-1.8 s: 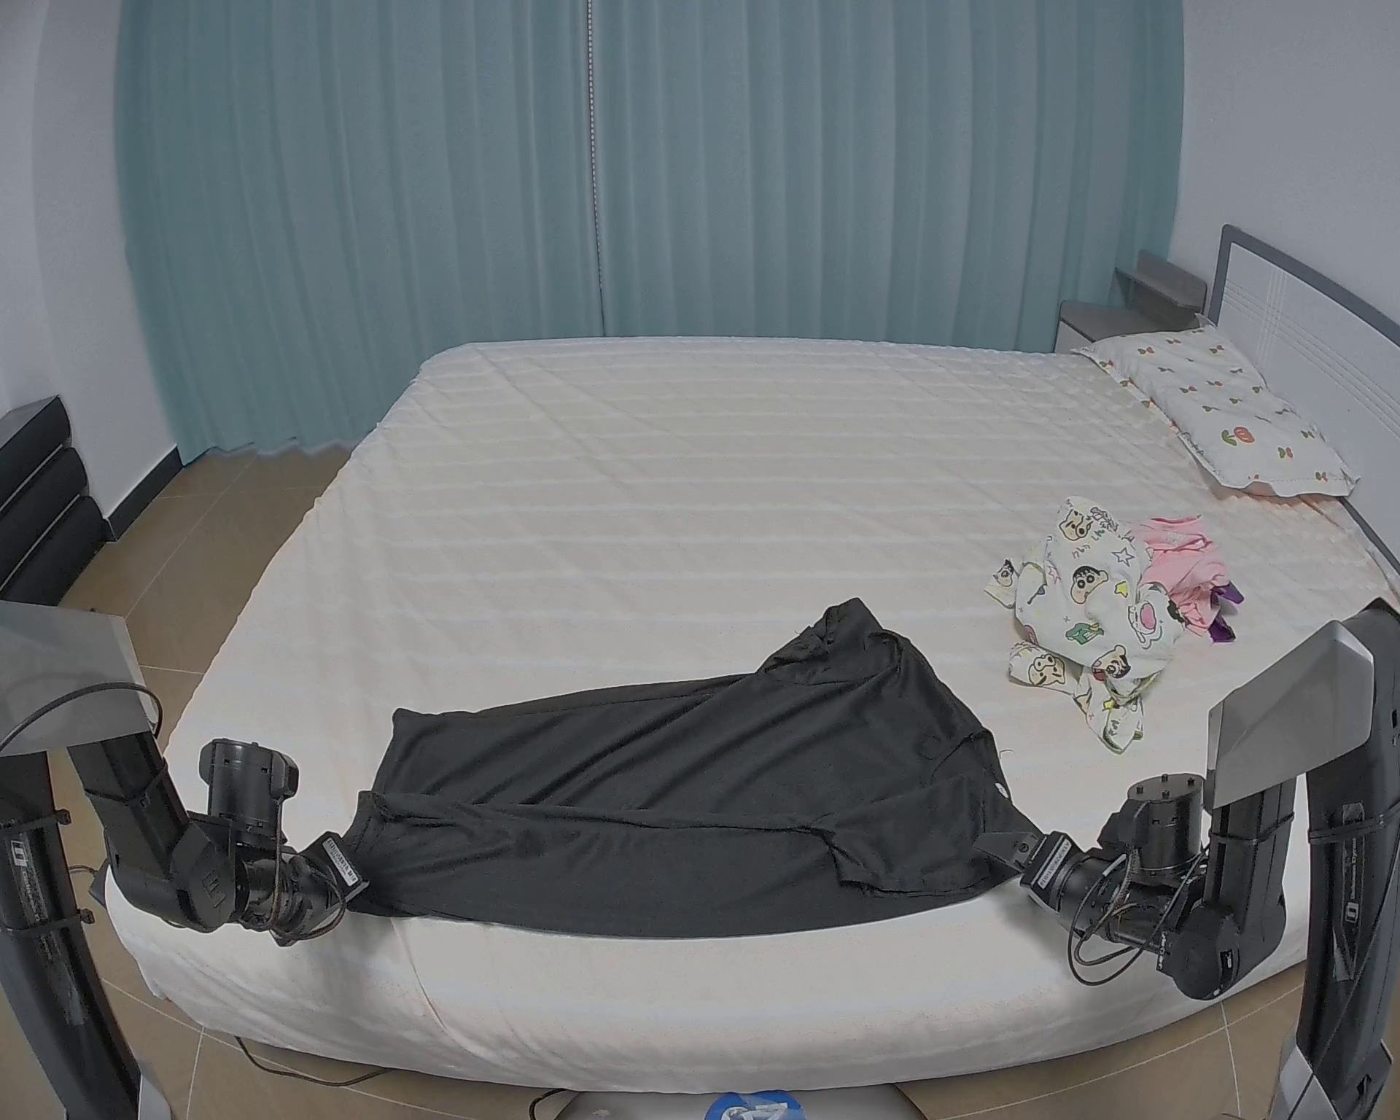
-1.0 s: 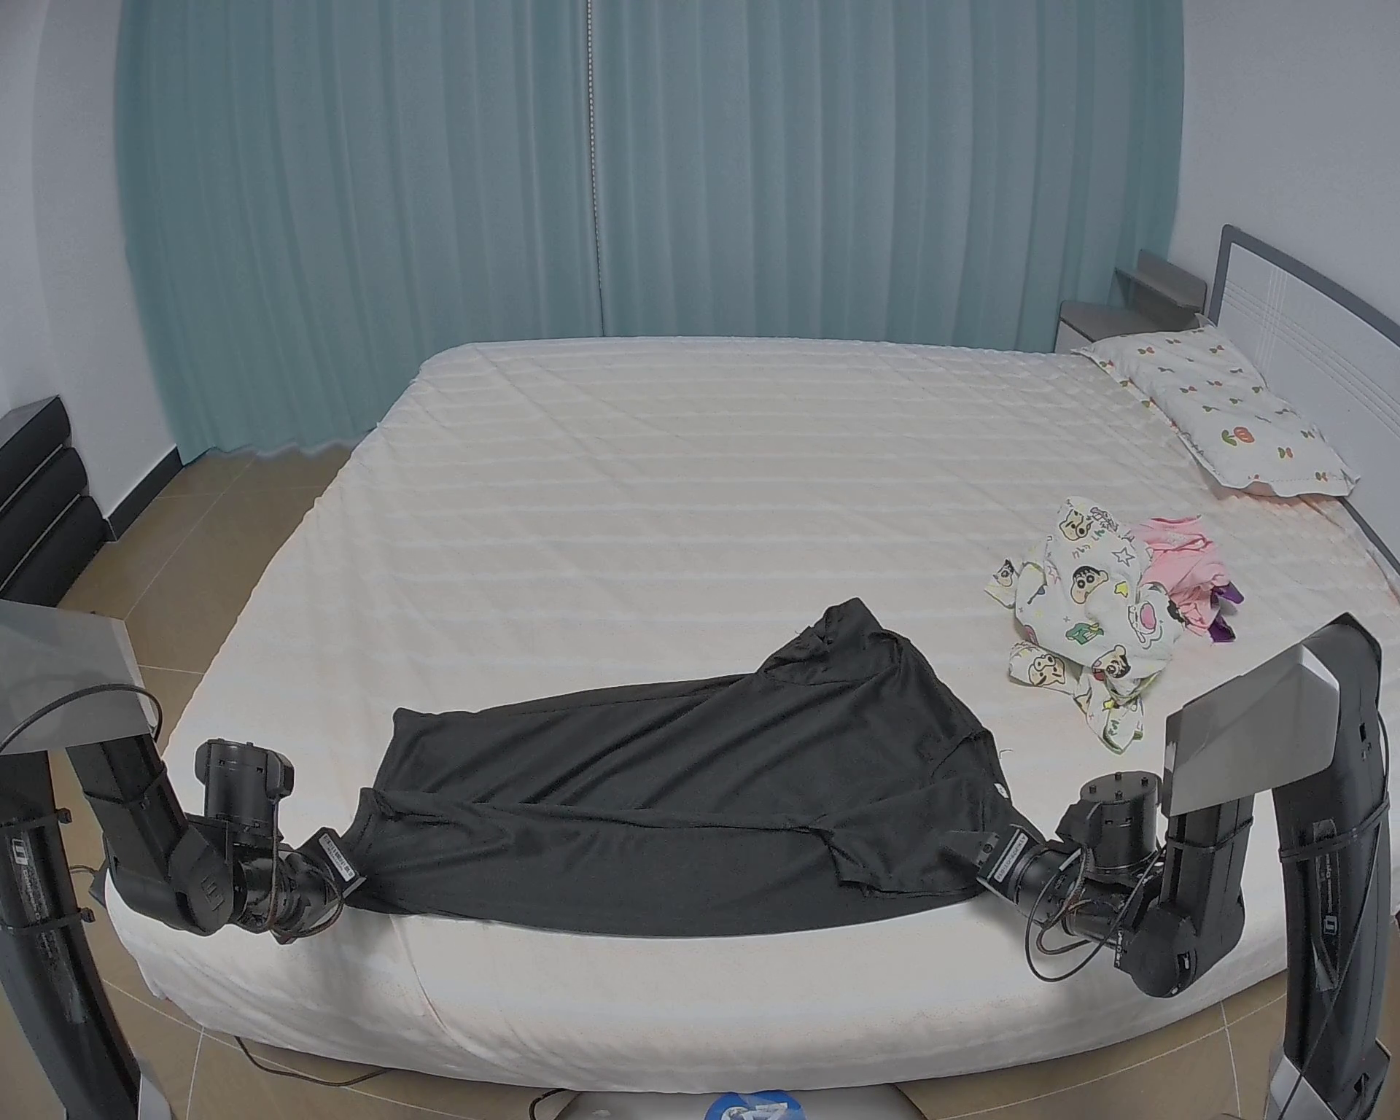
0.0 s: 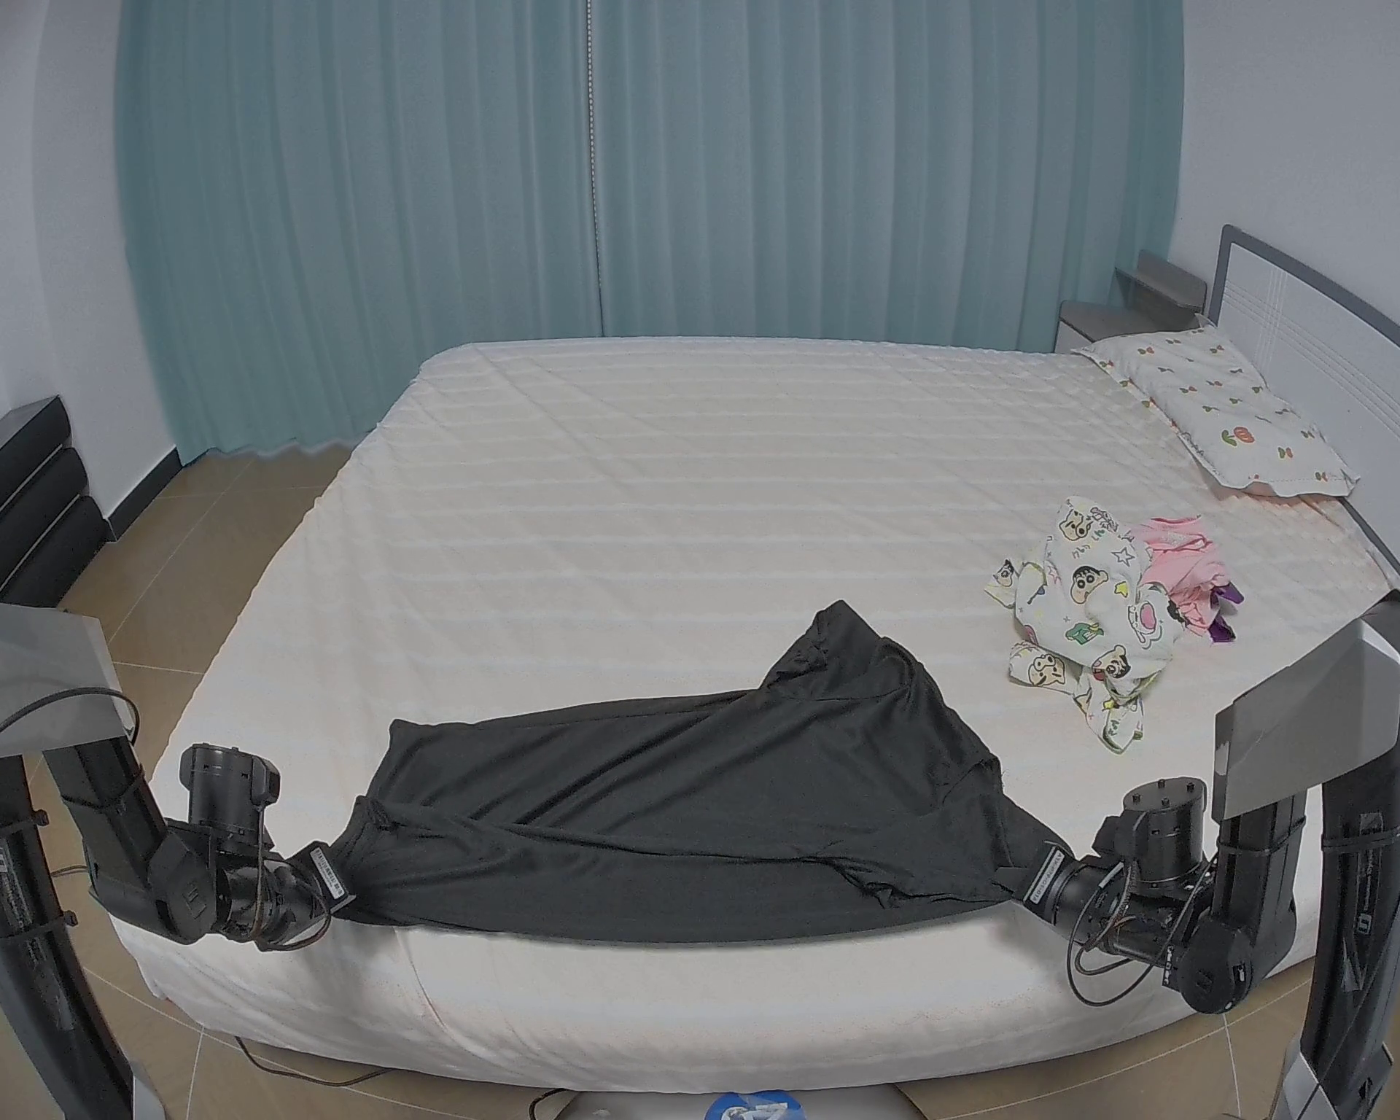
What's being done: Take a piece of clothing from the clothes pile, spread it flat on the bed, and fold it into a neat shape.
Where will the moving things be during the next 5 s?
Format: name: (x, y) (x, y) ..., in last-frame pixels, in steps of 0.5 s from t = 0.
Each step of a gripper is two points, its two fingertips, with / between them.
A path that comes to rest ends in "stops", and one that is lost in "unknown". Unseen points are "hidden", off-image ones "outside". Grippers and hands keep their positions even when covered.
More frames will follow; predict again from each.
black T-shirt: (709, 805) (700, 833) stops
robot's left gripper: (334, 905)/(339, 902) (329, 932)/(334, 930) (291, 951)/(370, 914) (286, 907)/(352, 856) (276, 885)/(338, 827) (275, 816)/(340, 761) (306, 814)/(374, 782) (331, 845)/(399, 820) (365, 839)/(369, 838) (357, 838)/(361, 836) (349, 826)/(353, 824)
robot's right gripper: (1003, 872)/(1007, 875) (998, 916)/(1003, 918) (977, 884)/(1044, 916) (1022, 817)/(1081, 859) (1023, 813)/(1082, 855) (1014, 825)/(1074, 866) (1000, 842)/(1062, 880) (994, 853)/(1057, 890) (994, 856)/(1057, 893) (1000, 838)/(1059, 881) (988, 789)/(1048, 827)

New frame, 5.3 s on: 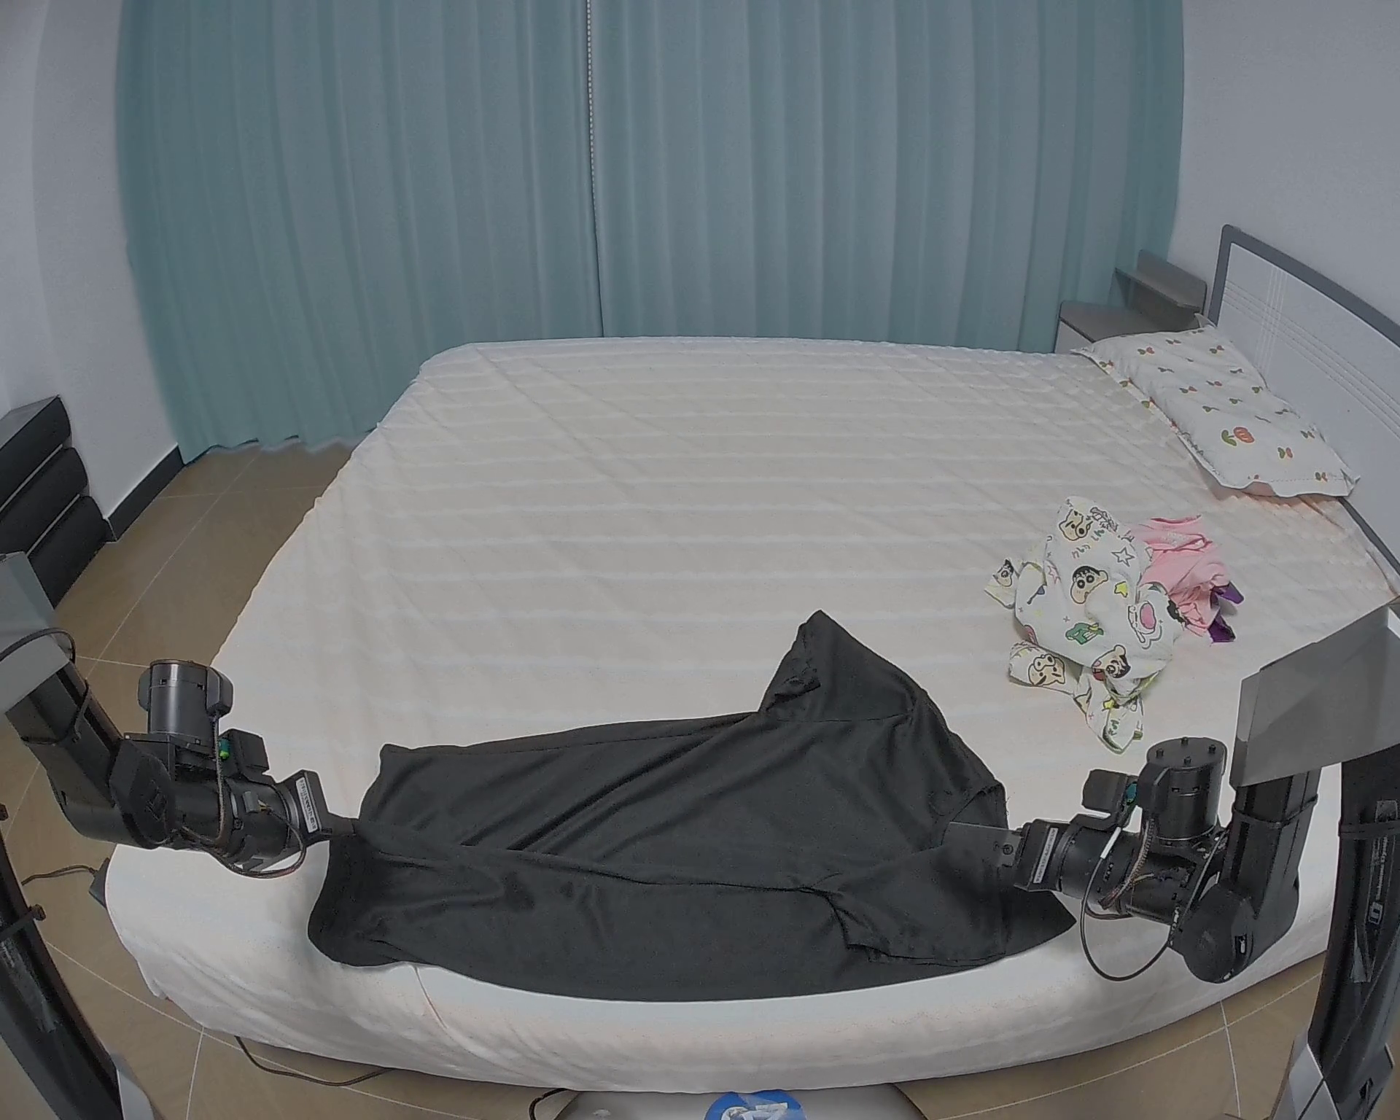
robot's left gripper: (347, 830)/(351, 828) (345, 829)/(349, 827) (344, 828)/(348, 826) (336, 828)/(340, 826) (308, 829)/(311, 827) (294, 858)/(298, 856) (279, 894)/(283, 892) (273, 907)/(277, 906) (297, 876)/(301, 874) (332, 866)/(336, 864) (316, 879)/(389, 842)
robot's right gripper: (954, 823)/(1019, 826) (948, 817)/(1009, 819) (947, 825)/(983, 826) (981, 823)/(985, 823) (1001, 814)/(1003, 814) (1048, 833)/(1051, 833) (1070, 831)/(1072, 830) (1066, 840)/(1068, 840) (1029, 815)/(1031, 815) (1009, 824)/(1012, 824) (979, 824)/(1024, 836)

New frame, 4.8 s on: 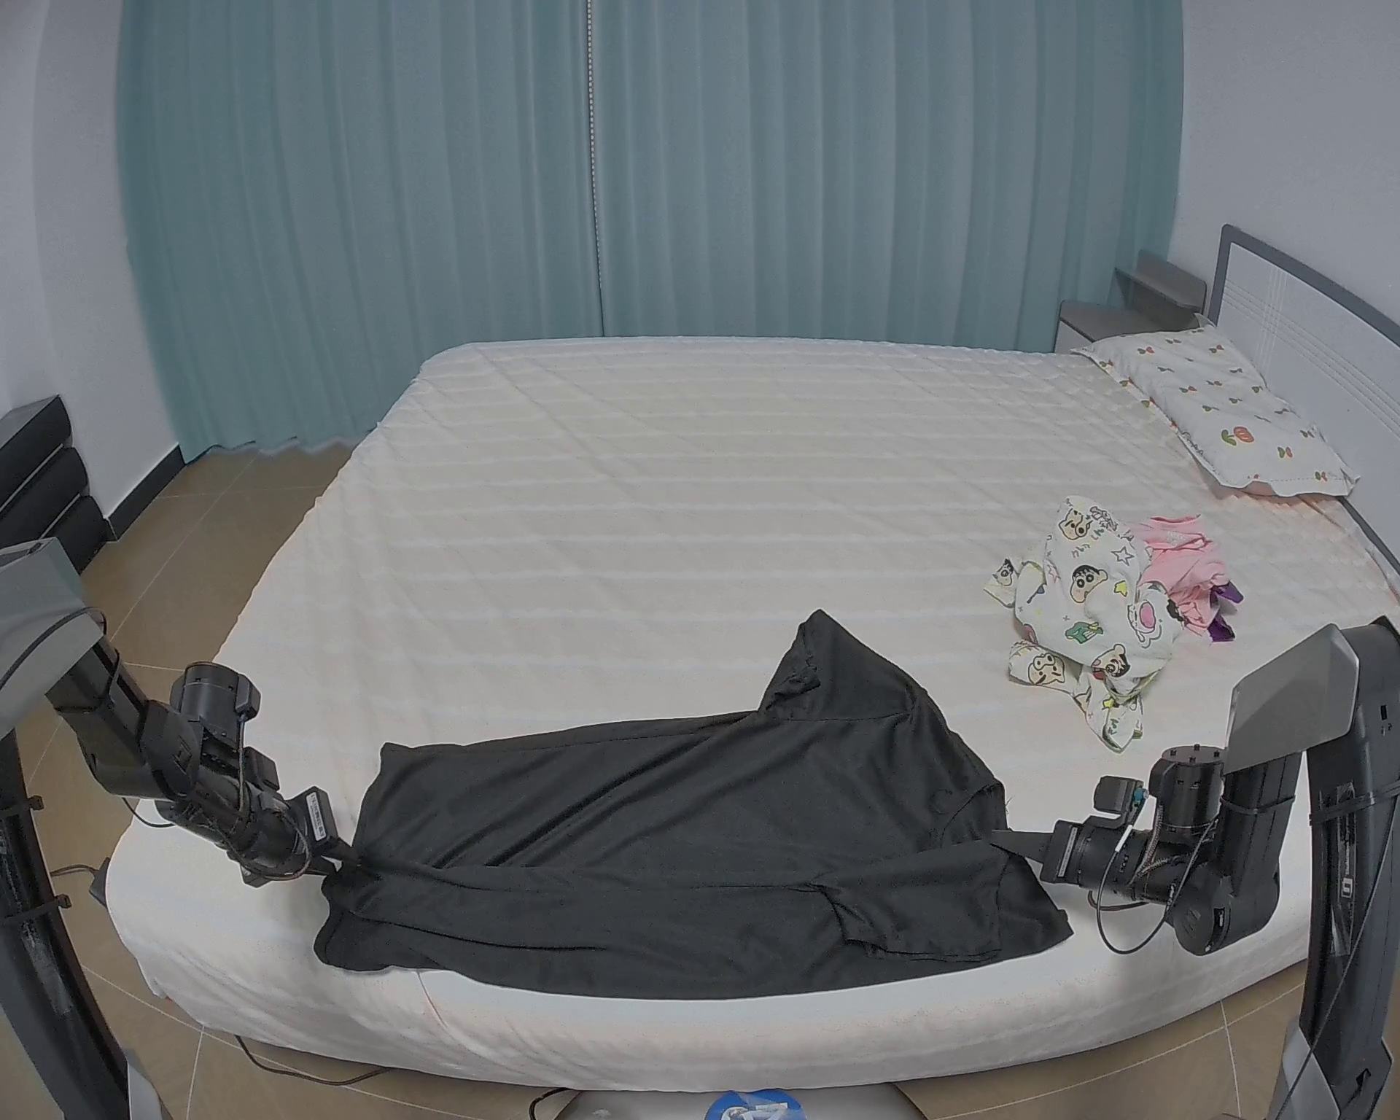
black T-shirt: (700, 838) (697, 836) (695, 834) (706, 839) (721, 855) (717, 890) (717, 890) (717, 887) (717, 880) (715, 866) (713, 851)
robot's left gripper: (331, 870)/(365, 853) (316, 884)/(387, 838) (303, 860)/(367, 804) (301, 859)/(364, 802) (314, 847)/(375, 786) (342, 808)/(404, 752) (372, 798)/(439, 756) (398, 789)/(437, 765) (400, 777)/(404, 774) stops
robot's right gripper: (992, 829)/(1013, 832) (1001, 781)/(1044, 817) (995, 760)/(1038, 805) (993, 763)/(1036, 807) (988, 760)/(1033, 803) (983, 764)/(1029, 806) (981, 766)/(1027, 808) (978, 767)/(1024, 808) (975, 760)/(1021, 799) (974, 760)/(1021, 800) (967, 743)/(1016, 778)

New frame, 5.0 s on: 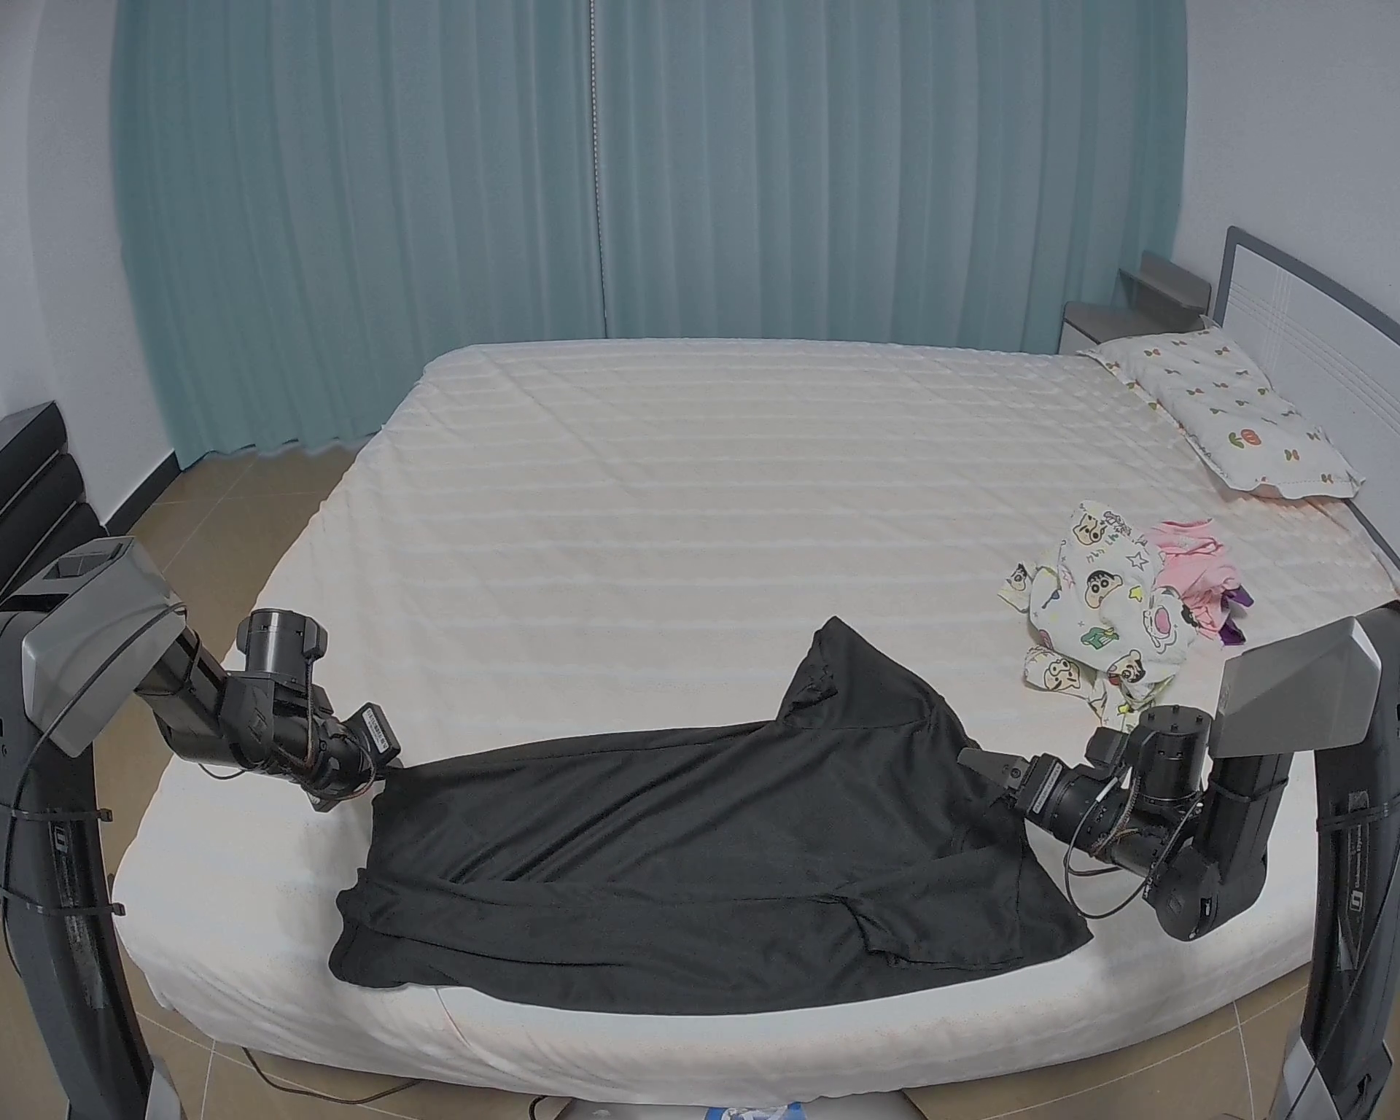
robot's left gripper: (398, 767)/(402, 764) (401, 737)/(404, 734) (401, 738)/(404, 735) (397, 739)/(400, 736) (394, 745)/(397, 741) (384, 741)/(387, 737) (377, 732)/(380, 728) (365, 721)/(368, 717) (347, 717)/(350, 713) (327, 719)/(330, 715) (325, 733)/(329, 730)
robot's right gripper: (967, 743)/(1016, 778) (964, 717)/(1015, 748) (957, 715)/(1011, 742) (919, 713)/(978, 730) (896, 699)/(956, 716) (939, 711)/(942, 712) (969, 685)/(972, 686) (995, 667)/(998, 669) (1003, 659)/(1006, 660) (1002, 649)/(1005, 651) (1004, 668)/(1007, 670)

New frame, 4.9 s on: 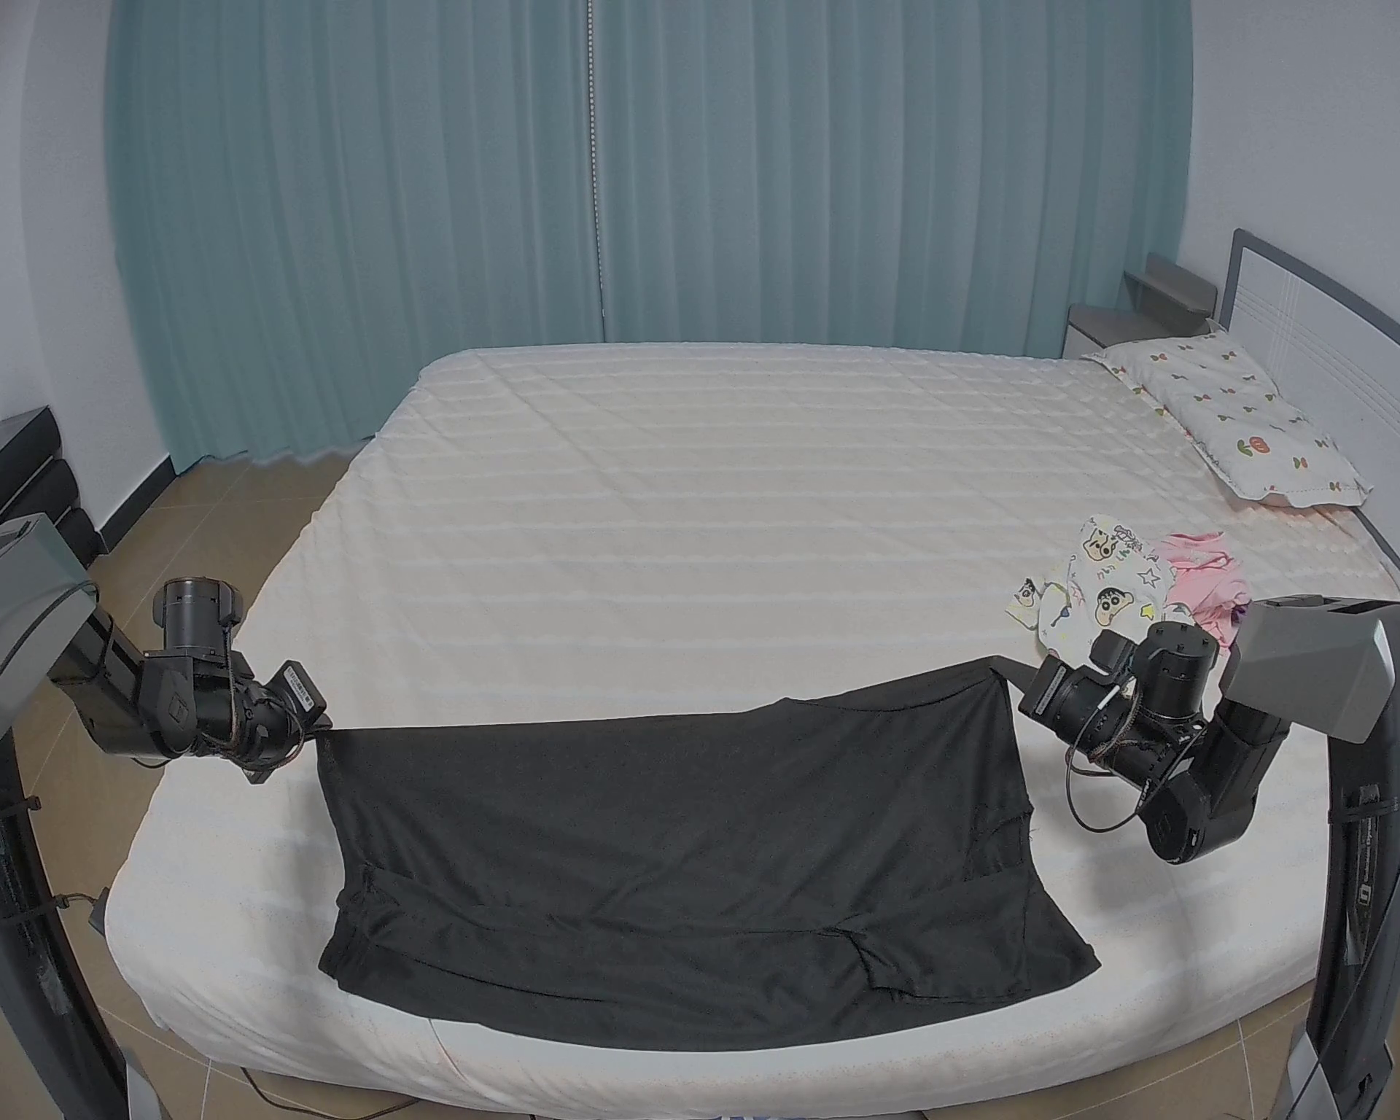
black T-shirt: (702, 862) (700, 886) (706, 909) (709, 920) stops
robot's left gripper: (326, 729)/(329, 725) (324, 763)/(328, 760) (327, 828)/(331, 826) (335, 895)/(340, 893) (303, 931)/(378, 899) (318, 921)/(367, 848) (329, 885)/(372, 809) (333, 895)/(376, 820) stops
robot's right gripper: (1004, 660)/(1006, 661) (1013, 706)/(1016, 707) (1017, 775)/(1019, 776) (1014, 842)/(1017, 843) (1000, 806)/(1052, 820) (951, 780)/(1001, 801) (922, 804)/(969, 821) (970, 817)/(973, 818) (991, 851)/(994, 851) (985, 848)/(1041, 865) (981, 830)/(1030, 884)

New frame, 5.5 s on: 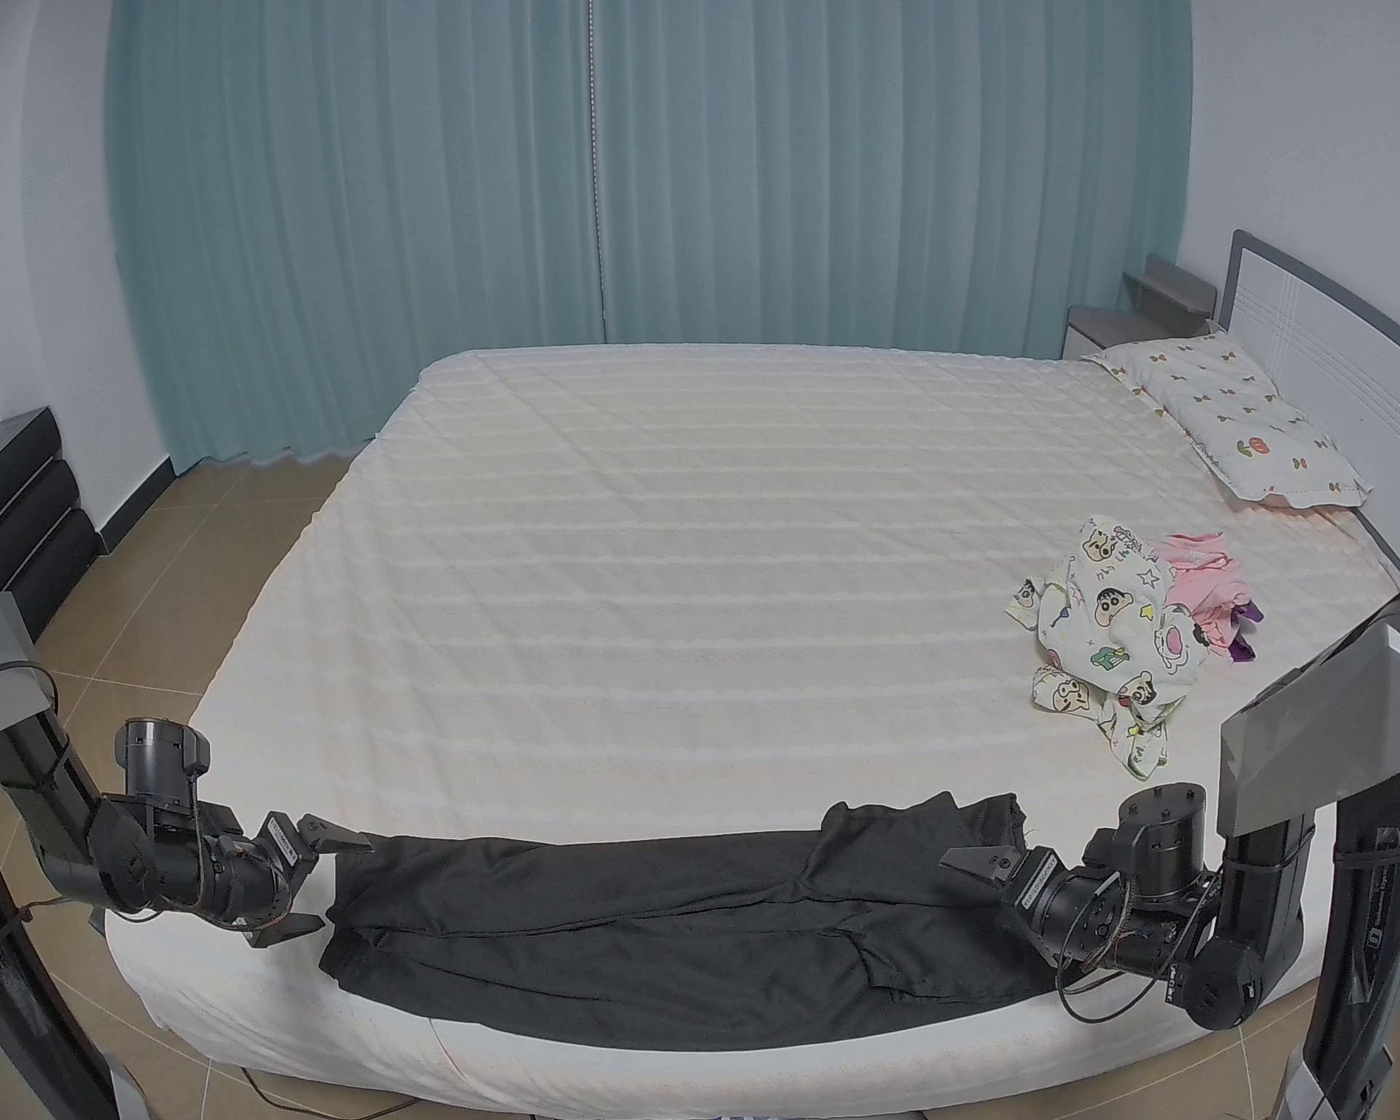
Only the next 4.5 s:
black T-shirt: (709, 927) (709, 927) (709, 927) (709, 925) (707, 925) (707, 925) (703, 914) (699, 900) (696, 886) (699, 875)
robot's left gripper: (320, 921)/(367, 848) (331, 933)/(387, 864) (350, 914)/(386, 874) (349, 878)/(353, 873) (348, 849)/(351, 844) (348, 851)/(351, 846) (347, 848)/(350, 842) (348, 811)/(351, 806) (352, 741)/(355, 735) (349, 733)/(352, 728)
robot's right gripper: (951, 852)/(1000, 912) (950, 855)/(997, 918) (950, 855)/(996, 919) (935, 854)/(984, 916) (914, 847)/(965, 907) (912, 825)/(966, 887) (939, 871)/(943, 875) (962, 810)/(964, 814) (963, 705)/(965, 708) (961, 695)/(963, 699)

